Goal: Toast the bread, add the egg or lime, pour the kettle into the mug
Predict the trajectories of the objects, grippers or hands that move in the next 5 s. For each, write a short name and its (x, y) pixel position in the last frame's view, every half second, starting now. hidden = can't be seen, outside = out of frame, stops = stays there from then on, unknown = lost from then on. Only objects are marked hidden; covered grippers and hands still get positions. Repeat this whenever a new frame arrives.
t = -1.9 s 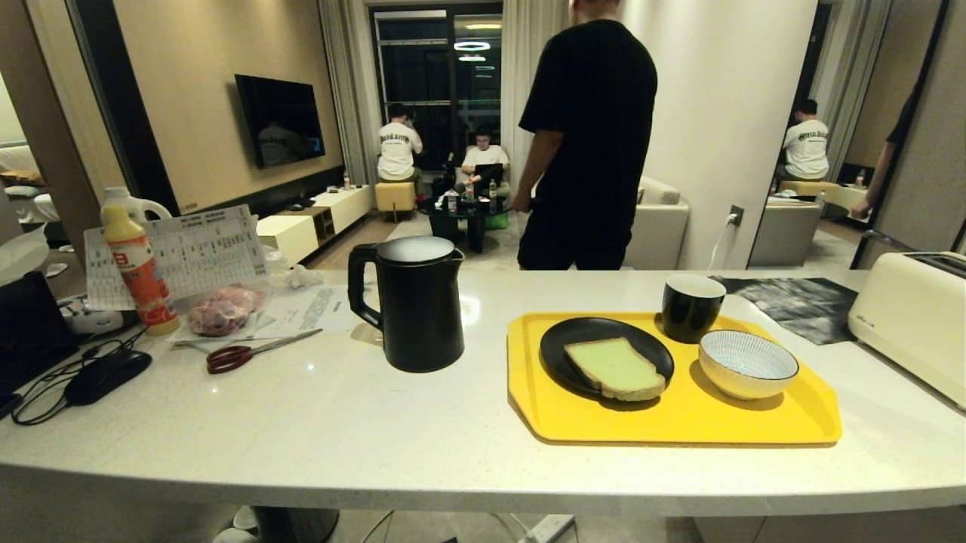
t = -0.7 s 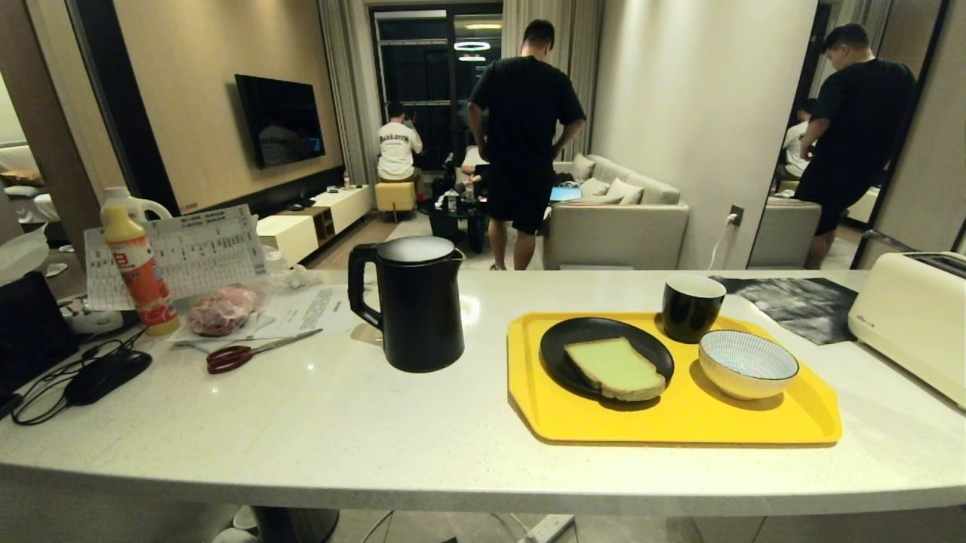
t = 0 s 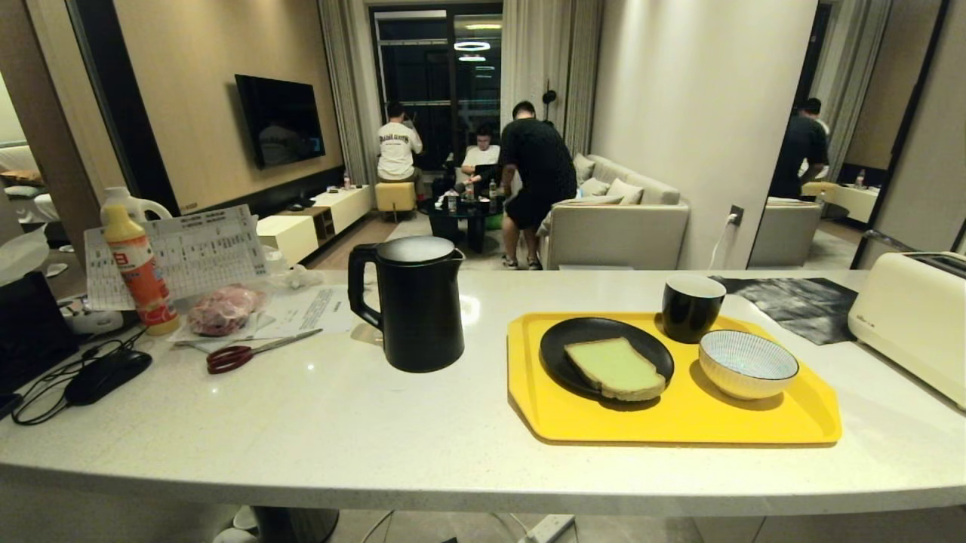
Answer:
robot's right gripper: outside outside outside outside outside outside outside outside outside outside (892, 324)

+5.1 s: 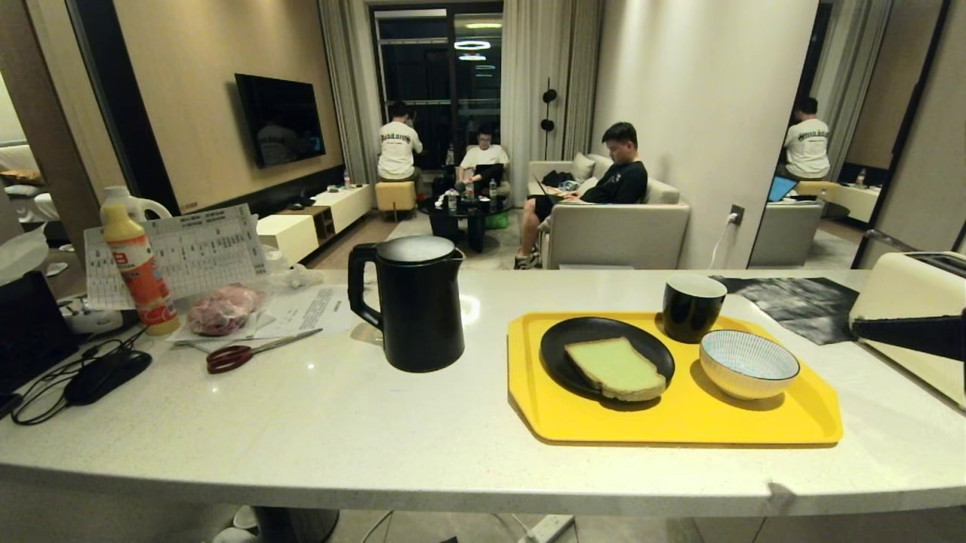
robot's right gripper: (885, 324) (850, 331) (816, 365) (755, 338) (706, 348) (687, 353) (686, 363) (675, 379) (656, 377) (648, 374) (646, 371)

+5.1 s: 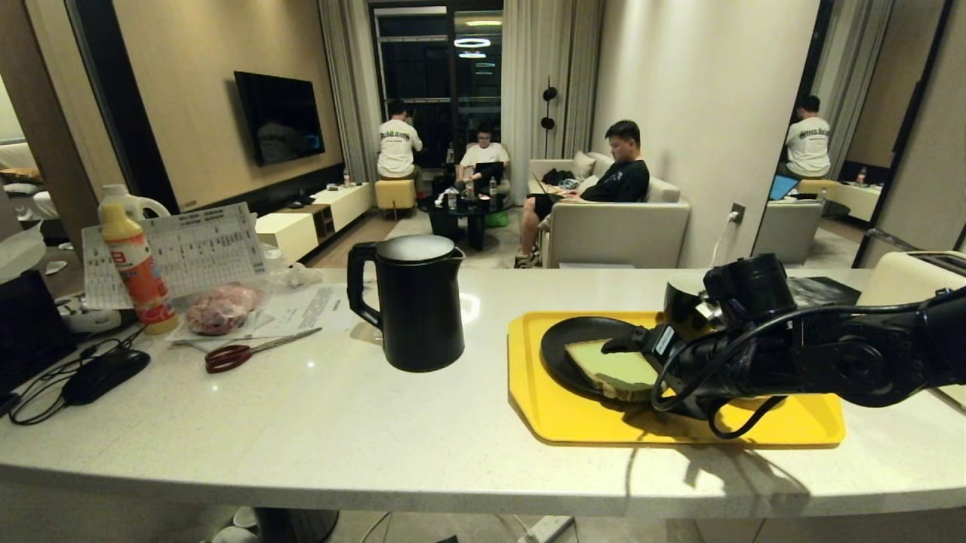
slice of bread: (616, 368) (616, 368) (615, 367) (608, 363) (604, 357) (615, 351) (637, 339) (675, 313) (732, 263) (816, 175) (897, 100)
black plate: (607, 359) (607, 359) (607, 359) (601, 354) (592, 348) stops
robot's right gripper: (645, 371) (643, 367) (640, 369) (638, 372) (639, 373) (657, 363) (678, 342) (717, 324) (773, 267) (862, 159) (944, 110)

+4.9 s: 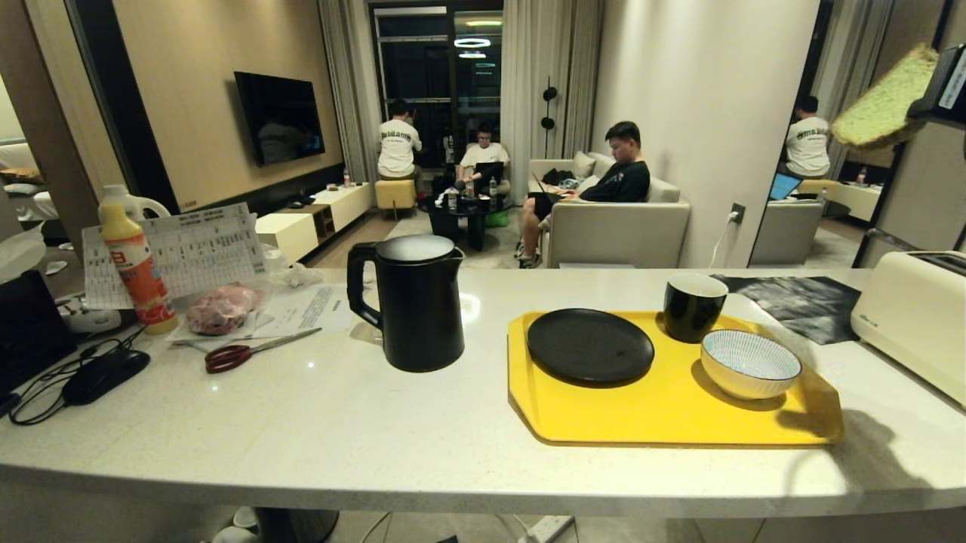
slice of bread: (889, 100) (947, 102) hidden hidden hidden hidden hidden hidden hidden hidden hidden
black plate: (590, 347) (590, 347) (590, 347) (590, 347) (590, 347) (590, 347) (590, 347) (590, 347) (590, 347) (590, 345) (592, 322)
robot's right gripper: (934, 113) outside outside outside outside outside outside outside outside stops

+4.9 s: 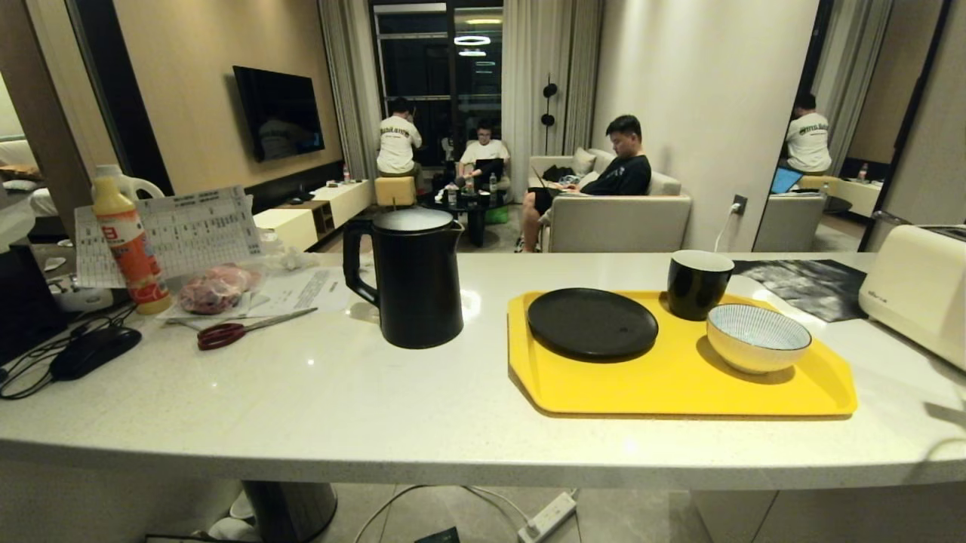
black plate: (592, 324) (593, 315) (590, 326) (588, 353) (585, 389) (582, 414) (581, 423) stops

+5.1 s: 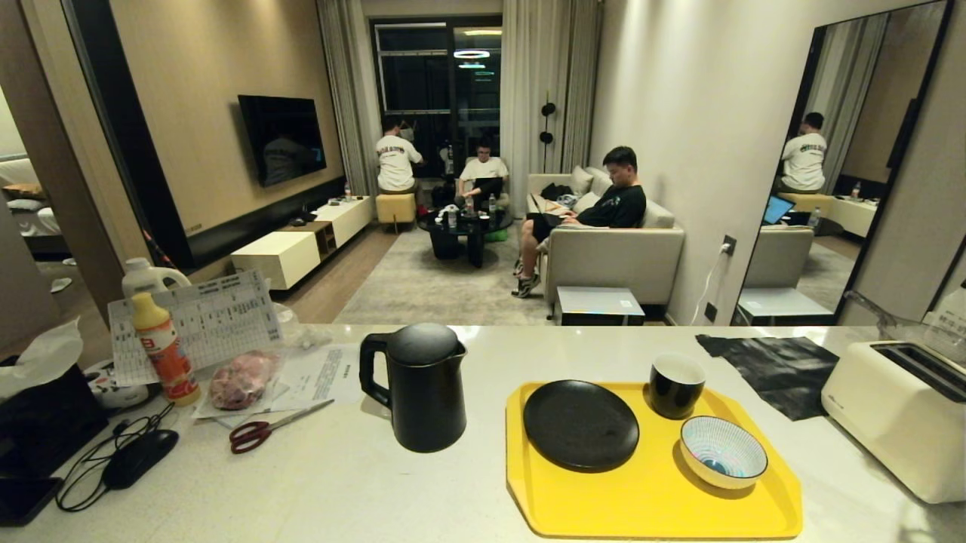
slice of bread: hidden hidden hidden hidden (963, 140) (964, 155) (963, 144) (953, 144) (908, 168) (855, 197) (823, 214)
black plate: (581, 425) (581, 425) (581, 425) (575, 424) (569, 423) (506, 420) (480, 421) stops
robot's right gripper: outside outside outside outside outside outside outside outside outside (905, 185) (848, 214)

